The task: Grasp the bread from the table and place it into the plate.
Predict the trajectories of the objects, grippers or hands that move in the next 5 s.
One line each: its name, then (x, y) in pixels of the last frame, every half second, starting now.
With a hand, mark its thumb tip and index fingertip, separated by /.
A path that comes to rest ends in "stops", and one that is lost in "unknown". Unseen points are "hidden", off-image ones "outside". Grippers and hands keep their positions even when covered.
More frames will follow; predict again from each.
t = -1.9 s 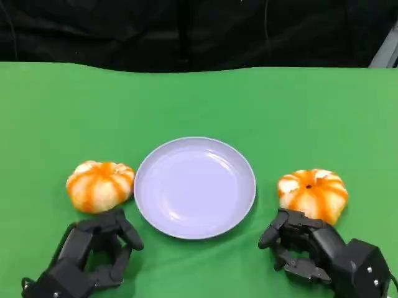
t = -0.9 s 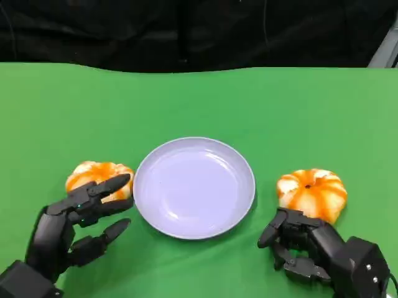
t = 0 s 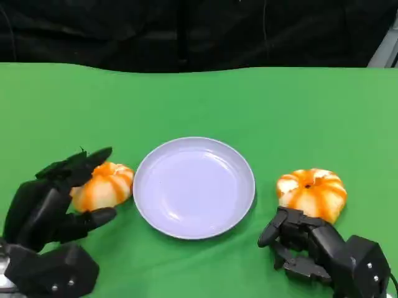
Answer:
round orange-striped bread: (100, 186) (100, 186) (100, 186) (101, 185) (102, 184) (103, 184) (102, 183) (99, 183) (97, 183) (92, 171) (102, 155)
left robot hand: (114, 212)/(111, 150) (113, 208)/(112, 155) (110, 207)/(110, 161) (113, 204)/(117, 165) (117, 201)/(122, 166) (118, 200)/(122, 167) (116, 199)/(120, 169) (113, 201)/(116, 170) (109, 203)/(111, 171) (103, 194)/(105, 160) (112, 180)/(114, 145)

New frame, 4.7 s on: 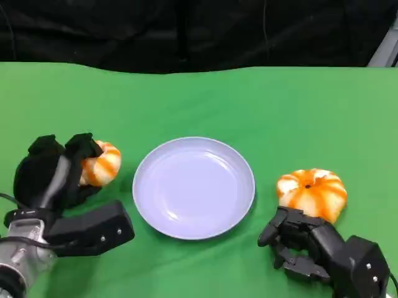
round orange-striped bread: (89, 163) (111, 150) (145, 156) (164, 162) (176, 167) (180, 171) (183, 174) (183, 175) (205, 200) stops
left robot hand: (99, 188)/(101, 153) (121, 176)/(123, 140) (147, 182)/(157, 148) (165, 186)/(177, 153) (177, 191)/(191, 157) (181, 196)/(195, 159) (184, 201)/(199, 161) (186, 202)/(199, 156) (190, 195)/(195, 146) (189, 191)/(197, 141) (181, 186)/(187, 133)

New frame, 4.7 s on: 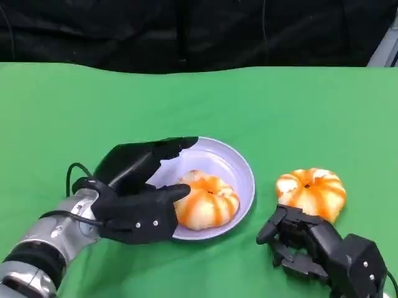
left robot hand: (189, 189)/(197, 139) (176, 184)/(180, 130) (164, 179)/(164, 121) (149, 179)/(144, 121) (131, 183)/(122, 132) (118, 192)/(108, 148) (123, 203)/(118, 170) (116, 217)/(132, 199) (119, 228)/(140, 218) (127, 238)/(146, 235) (134, 246)/(151, 248)

